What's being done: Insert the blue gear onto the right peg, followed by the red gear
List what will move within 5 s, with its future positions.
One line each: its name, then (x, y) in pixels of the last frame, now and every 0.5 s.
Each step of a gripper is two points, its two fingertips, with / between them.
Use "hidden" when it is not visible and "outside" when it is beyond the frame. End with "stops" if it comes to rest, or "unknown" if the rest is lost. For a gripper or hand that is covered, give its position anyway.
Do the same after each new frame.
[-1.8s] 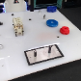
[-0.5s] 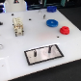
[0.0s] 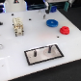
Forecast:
blue gear: (52, 23) (52, 23) (52, 23) (53, 23) (53, 23) (55, 22) (58, 20) (61, 19) (61, 22) (59, 30) (56, 39)
robot gripper: (49, 13)/(66, 11) (48, 22)/(64, 19) (47, 25)/(62, 22) (47, 26)/(60, 23) (49, 26)/(60, 24) (50, 25)/(61, 23) (53, 23)/(64, 20) (55, 22)/(68, 19) (54, 26)/(69, 23) (52, 34)/(68, 31) (48, 43)/(65, 40)

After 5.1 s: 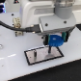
blue gear: (55, 40) (52, 44) (51, 43) (50, 43) (50, 44) (51, 45) (51, 46) (51, 47) (51, 50) (50, 51) (50, 51)
robot gripper: (48, 45)/(64, 41) (44, 49)/(60, 46) (43, 47)/(59, 44) (43, 48)/(59, 44) (42, 49)/(59, 45) (43, 50)/(59, 46) (43, 50)/(60, 47) (43, 52)/(60, 48) (43, 54)/(59, 51) (43, 55)/(59, 52) (42, 54)/(63, 50)

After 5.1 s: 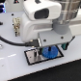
red gear: hidden (65, 30) (65, 30) (65, 30) (65, 30) (65, 30) (65, 30) (65, 30) (65, 30) (68, 27) (68, 24)
robot gripper: (41, 54)/(64, 49) (42, 43)/(65, 39) (45, 35)/(66, 31) (51, 32)/(69, 28) (56, 29)/(73, 26) (57, 30)/(74, 27) (54, 32)/(71, 29) (55, 33)/(72, 30) (59, 33)/(71, 30) (63, 29)/(71, 27) (62, 26)/(72, 24)

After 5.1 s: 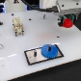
red gear: (68, 23) (67, 24) (64, 31) (60, 40) (56, 44) (56, 44) (55, 43) (53, 45) (53, 44) (52, 44) (52, 45)
robot gripper: (62, 26)/(72, 23) (61, 26)/(72, 23) (57, 34)/(69, 31) (53, 43)/(66, 40) (50, 47)/(62, 44) (50, 47)/(62, 44) (48, 46)/(60, 44) (47, 48)/(59, 45) (46, 47)/(58, 44) (46, 47)/(58, 45) (46, 48)/(58, 45)

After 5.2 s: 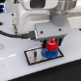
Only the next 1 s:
red gear: (52, 45) (50, 48) (50, 49)
robot gripper: (46, 48)/(58, 45) (45, 50)/(57, 48) (45, 51)/(56, 49)

